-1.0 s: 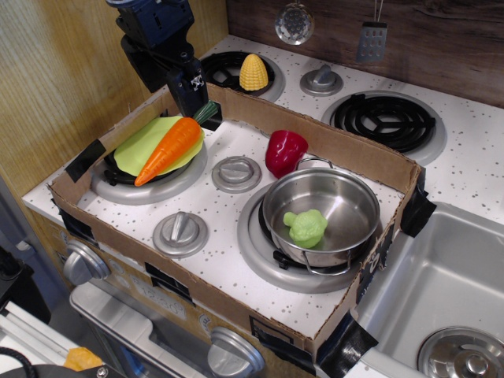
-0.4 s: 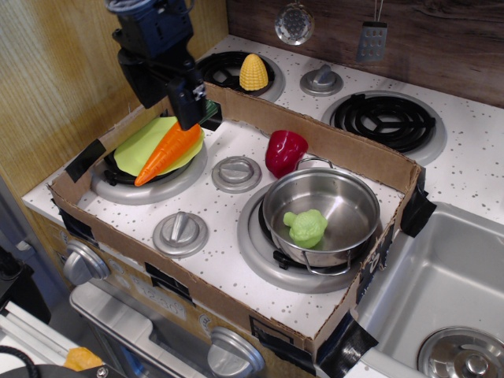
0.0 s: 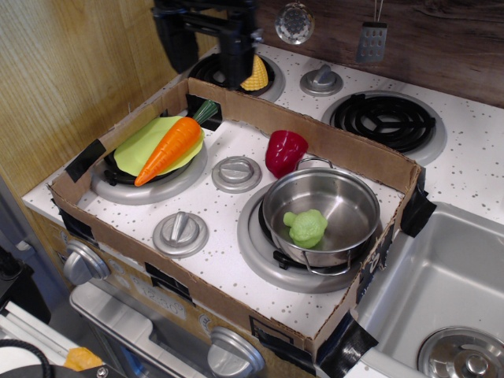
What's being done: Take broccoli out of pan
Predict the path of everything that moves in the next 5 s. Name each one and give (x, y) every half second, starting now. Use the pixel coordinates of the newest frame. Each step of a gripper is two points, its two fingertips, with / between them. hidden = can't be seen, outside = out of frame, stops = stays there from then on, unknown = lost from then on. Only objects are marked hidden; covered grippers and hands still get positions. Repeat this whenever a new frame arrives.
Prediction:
green toy broccoli: (306, 228) (306, 228) (306, 228) (306, 228) (306, 228) (308, 229) (310, 228) (301, 214) (283, 165) (188, 150) (153, 175)
black robot gripper: (181, 72)/(235, 88) (251, 105)/(313, 120) (294, 165)/(358, 183) (297, 186)/(363, 209) (283, 198)/(348, 224) (283, 218)/(341, 238) (283, 228)/(335, 247) (275, 214)/(326, 231) (256, 172)/(310, 179) (164, 158)/(214, 162) (127, 182)/(179, 187)

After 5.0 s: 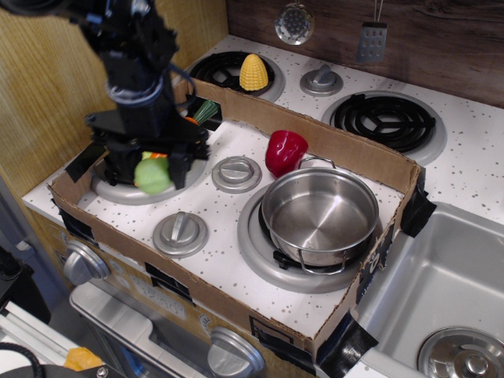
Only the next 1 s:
green toy broccoli: (153, 175) (133, 199) (128, 221)
black robot gripper: (127, 182)/(179, 187) (109, 206)/(160, 212) (99, 220)/(153, 227)

